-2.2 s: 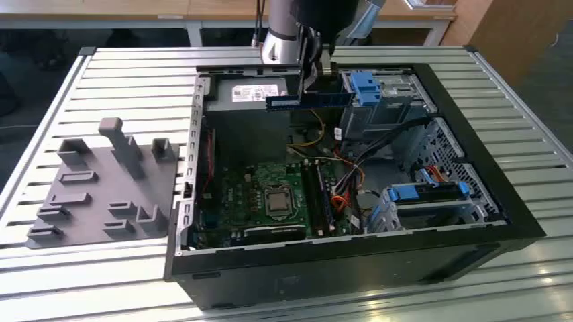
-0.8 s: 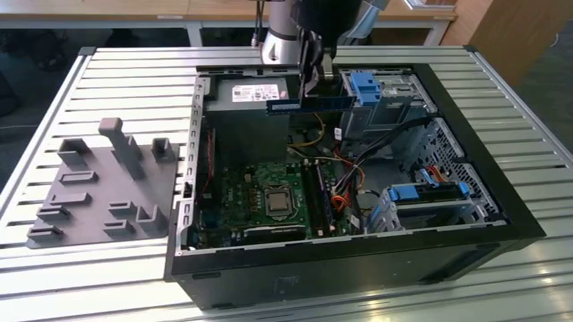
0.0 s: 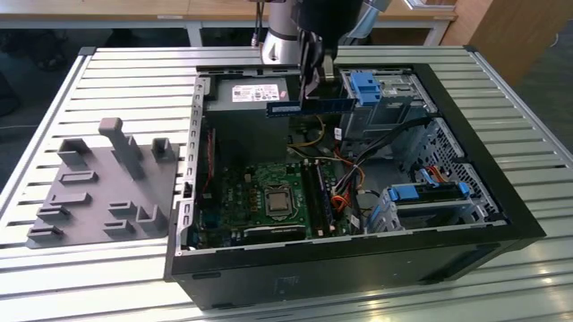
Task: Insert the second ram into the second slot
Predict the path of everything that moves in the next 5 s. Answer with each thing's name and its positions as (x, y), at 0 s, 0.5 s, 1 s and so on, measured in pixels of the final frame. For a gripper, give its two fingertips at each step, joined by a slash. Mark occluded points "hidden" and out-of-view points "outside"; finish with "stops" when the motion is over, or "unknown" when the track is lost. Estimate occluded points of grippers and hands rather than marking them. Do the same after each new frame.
blue RAM stick: (311, 107) (311, 110) (312, 112) (313, 115) (313, 118) (313, 121) (313, 123) (313, 126) (312, 128) stops
gripper: (306, 116)/(307, 118) (307, 118)/(307, 120) (307, 121)/(308, 123) (308, 125)/(309, 126) (309, 128)/(310, 130) (310, 132)/(310, 134) (309, 133)/(309, 135) (309, 134)/(309, 136) (308, 136)/(308, 138) stops

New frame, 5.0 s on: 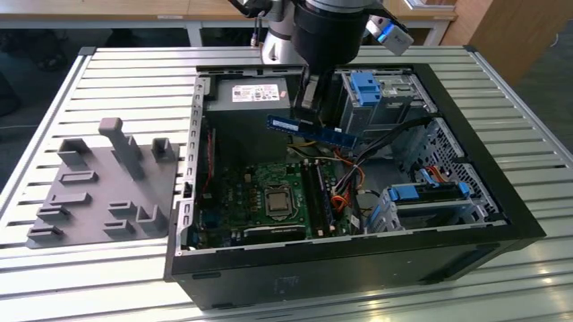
blue RAM stick: (312, 132) (312, 135) (312, 137) (312, 140) (311, 143) (311, 146) (310, 150) (310, 153) (310, 157) (310, 162) (310, 166)
gripper: (308, 139)/(307, 141) (307, 141)/(306, 143) (307, 143)/(306, 145) (307, 145)/(305, 147) (306, 147)/(305, 149) (307, 151)/(305, 153) (307, 155)/(305, 156) (307, 157)/(305, 158) (307, 159)/(305, 160) stops

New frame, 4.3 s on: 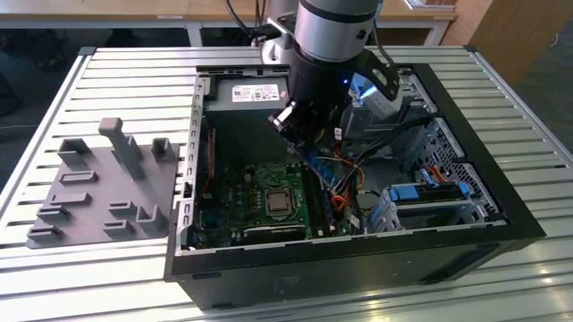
blue RAM stick: (310, 160) (310, 165) (310, 169) (309, 171) (308, 173) (307, 175) (307, 176) (307, 177) stops
gripper: (306, 160)/(305, 161) (306, 162)/(304, 163) (306, 164)/(304, 165) (306, 166)/(304, 166) (307, 167)/(304, 168) (307, 168)/(304, 169) (307, 168)/(304, 169) (307, 169)/(305, 169) (308, 170)/(305, 170) (310, 172)/(307, 172) (312, 175)/(309, 175)

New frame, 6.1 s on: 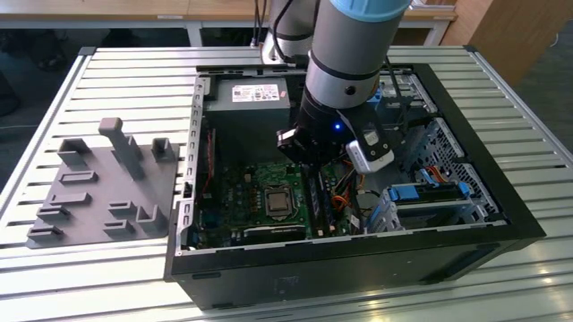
gripper: (317, 183)/(314, 183) (317, 186)/(314, 186) (317, 187)/(314, 187) (316, 188)/(314, 188) (317, 190)/(315, 190) (317, 191)/(315, 191) stops

